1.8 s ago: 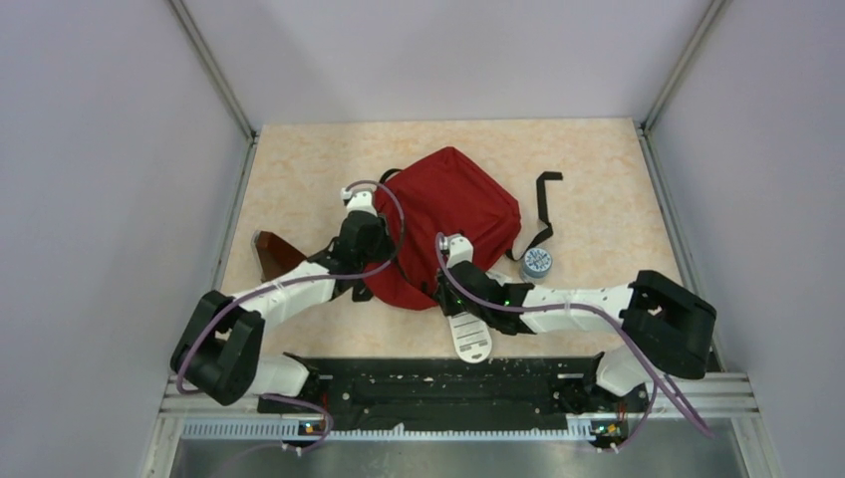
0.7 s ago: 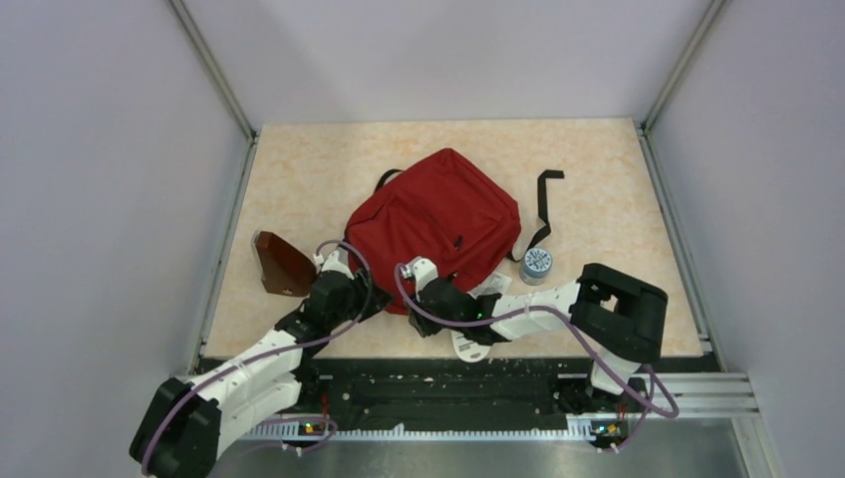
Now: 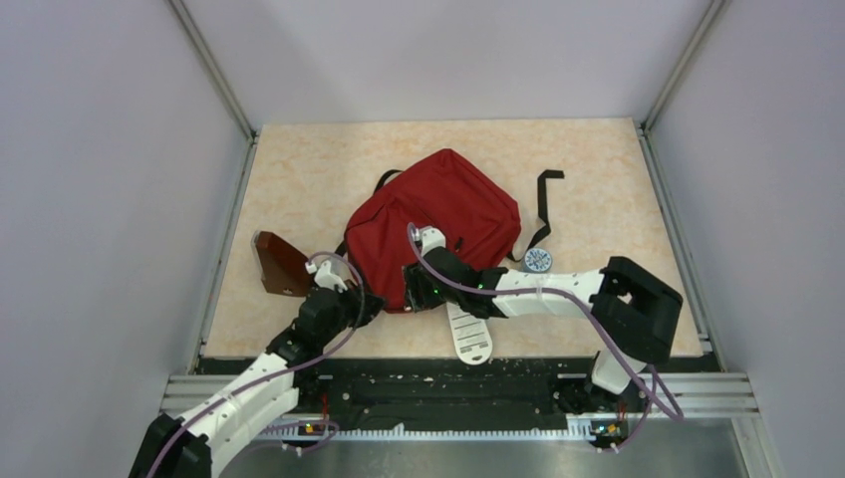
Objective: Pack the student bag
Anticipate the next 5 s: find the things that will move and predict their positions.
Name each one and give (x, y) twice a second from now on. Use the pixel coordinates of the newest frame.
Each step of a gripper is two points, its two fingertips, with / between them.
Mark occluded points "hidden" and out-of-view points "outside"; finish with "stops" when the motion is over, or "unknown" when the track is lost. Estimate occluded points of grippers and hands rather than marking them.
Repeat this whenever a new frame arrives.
robot's left gripper: (385, 300)/(385, 300) (384, 300)/(384, 300) (379, 299)/(379, 299) (372, 300)/(372, 300) (369, 301)/(369, 301) (369, 301)/(369, 301) (369, 301)/(369, 301) (368, 300)/(368, 300) (362, 300)/(362, 300) (355, 273)/(355, 273) (353, 230)/(353, 230)
robot's right gripper: (406, 298)/(423, 290) (402, 296)/(402, 296) (431, 282)/(431, 282) (472, 262)/(472, 262) (447, 268)/(464, 260) (411, 287)/(427, 277) (413, 285)/(414, 285) (432, 272)/(432, 272) (467, 257)/(467, 257) (482, 226)/(509, 220) (481, 224)/(481, 224)

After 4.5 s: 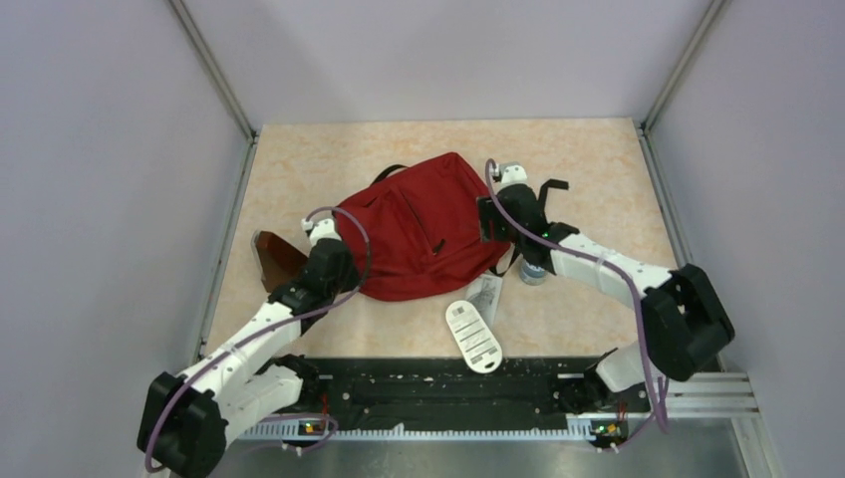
robot's left gripper: (355, 271)/(355, 271) (353, 224)/(353, 224) (339, 197)/(372, 192) (382, 220)/(410, 224) (401, 234)/(420, 238) (406, 240)/(417, 242) (407, 236)/(427, 241) (411, 235)/(420, 238) (414, 237)/(416, 237) (416, 239)/(416, 239) (414, 246)/(415, 246)
robot's right gripper: (482, 224)/(507, 219) (480, 225)/(480, 225) (475, 237)/(489, 233) (446, 231)/(462, 214) (421, 243)/(431, 226) (426, 233)/(426, 233) (429, 226)/(430, 225) (428, 227)/(432, 223) (425, 227)/(428, 222) (429, 214)/(429, 214) (431, 221)/(438, 213)

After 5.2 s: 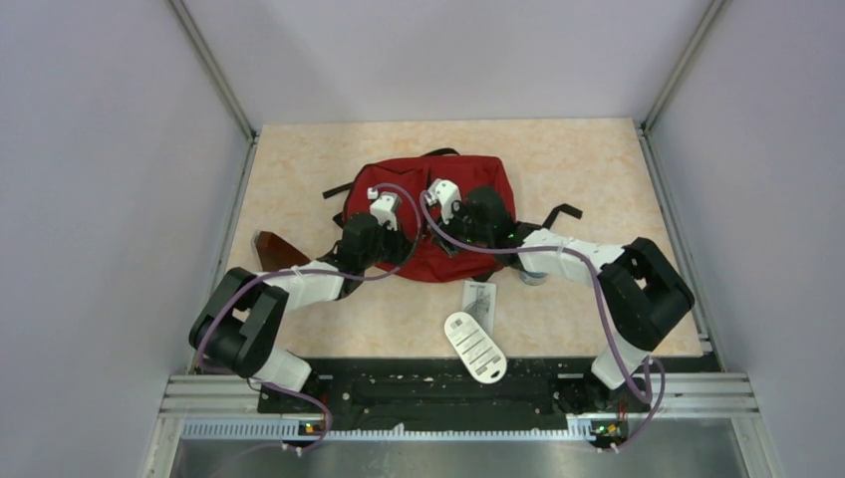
robot's left gripper: (414, 246)/(415, 246) (414, 246)/(415, 246) (414, 247)/(414, 247) (413, 249)/(413, 250) (407, 224)/(428, 226) (427, 225)/(427, 225) (427, 240)/(427, 240) (417, 247)/(433, 245) (394, 214)/(415, 208) (408, 218)/(426, 213) (405, 222)/(419, 218)
robot's right gripper: (431, 240)/(440, 228) (427, 239)/(432, 230) (430, 231)/(430, 231) (429, 189)/(429, 189) (431, 184)/(431, 184) (434, 188)/(434, 188) (428, 167)/(428, 167) (424, 182)/(444, 169) (438, 187)/(462, 178) (430, 205)/(453, 197) (430, 210)/(452, 202)

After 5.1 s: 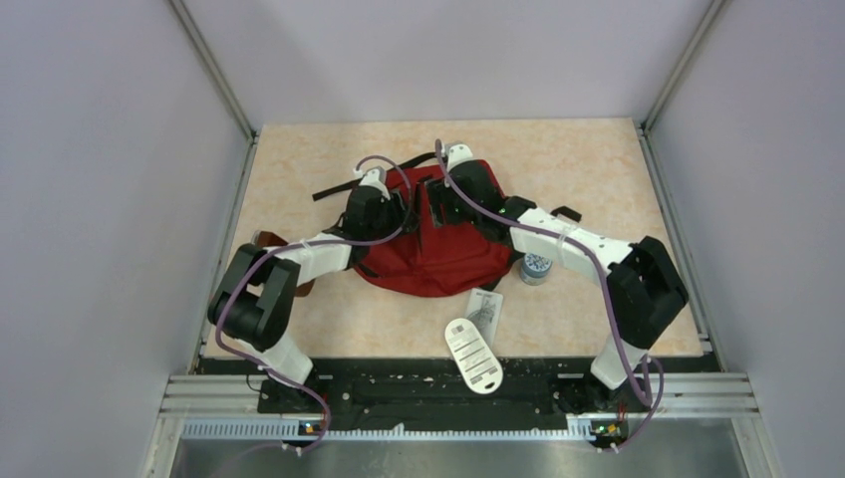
white oval package: (474, 355) (474, 355) (474, 355) (474, 355) (474, 355) (474, 355) (474, 355) (474, 355) (474, 355) (459, 317) (438, 270)
robot's left gripper: (404, 223)/(418, 219) (402, 227)/(415, 223) (413, 228)/(413, 228) (409, 232)/(409, 232) (412, 230)/(412, 230) (393, 229)/(415, 224) (377, 240)/(401, 240) (383, 281)/(404, 280) (387, 282)/(407, 281) (391, 284)/(409, 286) (407, 272)/(416, 283)
robot's right gripper: (430, 211)/(452, 203) (429, 216)/(449, 209) (414, 231)/(437, 220) (435, 225)/(448, 219) (455, 204)/(455, 204) (437, 213)/(467, 201) (463, 271)/(492, 258) (482, 353)/(500, 346) (483, 361)/(491, 359) (480, 350)/(480, 350) (449, 284)/(449, 284)

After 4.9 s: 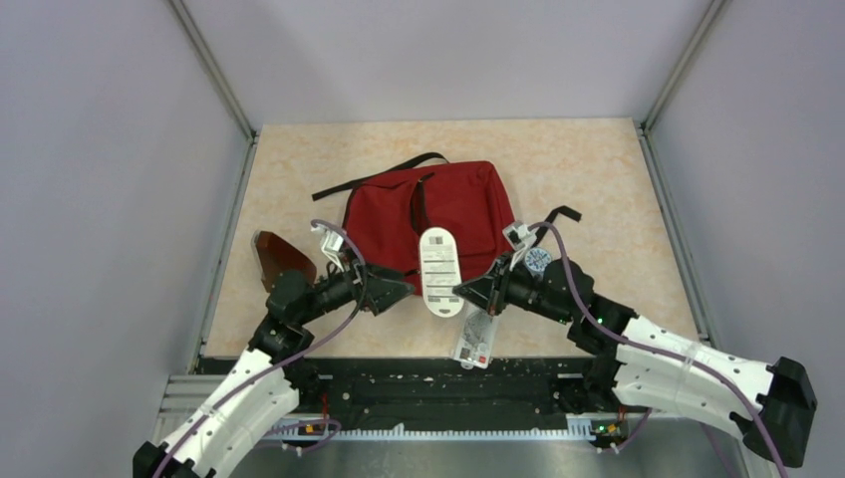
white oval package: (441, 272) (419, 254) (413, 256) (386, 219) (378, 215) (378, 214) (400, 213) (425, 214) (430, 233) (429, 239) (432, 217)
robot's left gripper: (404, 274)/(415, 284) (416, 280)/(418, 286) (416, 281)/(417, 282) (395, 245)/(395, 245) (384, 236)/(384, 236) (384, 237)/(384, 237) (410, 246)/(410, 246) (429, 237)/(429, 237) (431, 256)/(431, 256) (430, 261)/(430, 261) (436, 231)/(436, 231)
robot's right gripper: (454, 289)/(454, 289) (433, 273)/(433, 273) (429, 273)/(429, 273) (437, 227)/(465, 218) (423, 218)/(452, 208) (435, 225)/(459, 214) (452, 218)/(452, 218) (454, 220)/(454, 220) (457, 218)/(457, 218) (456, 219)/(456, 219) (447, 222)/(447, 222)

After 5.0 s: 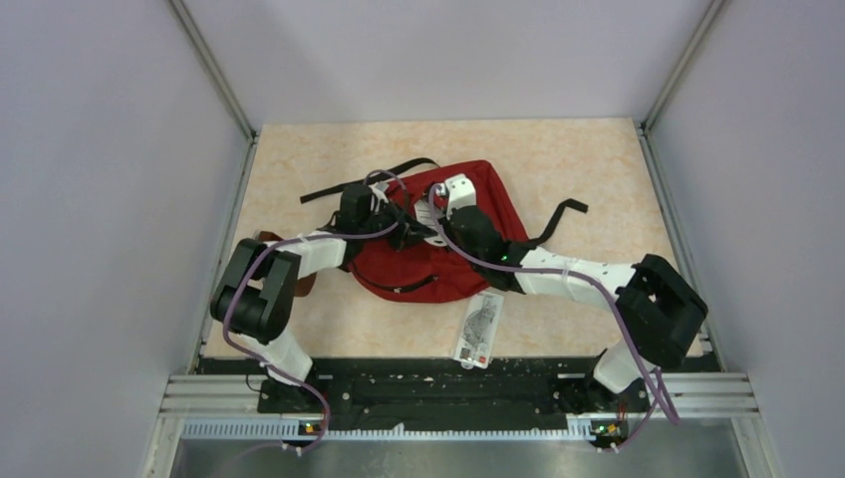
clear ruler set packet: (479, 329) (479, 329) (479, 329) (479, 329) (479, 329) (479, 329) (479, 329) (479, 329) (479, 327) (474, 312) (453, 273)
robot's left gripper: (436, 233)/(436, 233) (458, 226)/(458, 226) (448, 229)/(458, 222) (408, 226)/(427, 221) (384, 250)/(408, 250) (417, 307)/(438, 306) (417, 307)/(439, 306) (414, 297)/(437, 297) (411, 297)/(434, 295) (415, 298)/(439, 296) (441, 281)/(458, 278)
robot's right gripper: (448, 222)/(448, 222) (445, 224)/(445, 224) (445, 218)/(445, 218) (434, 231)/(454, 223) (445, 241)/(478, 228) (493, 317)/(517, 321) (484, 346)/(501, 356) (476, 356)/(491, 365) (473, 355)/(480, 360) (475, 340)/(475, 340) (471, 302)/(471, 302)

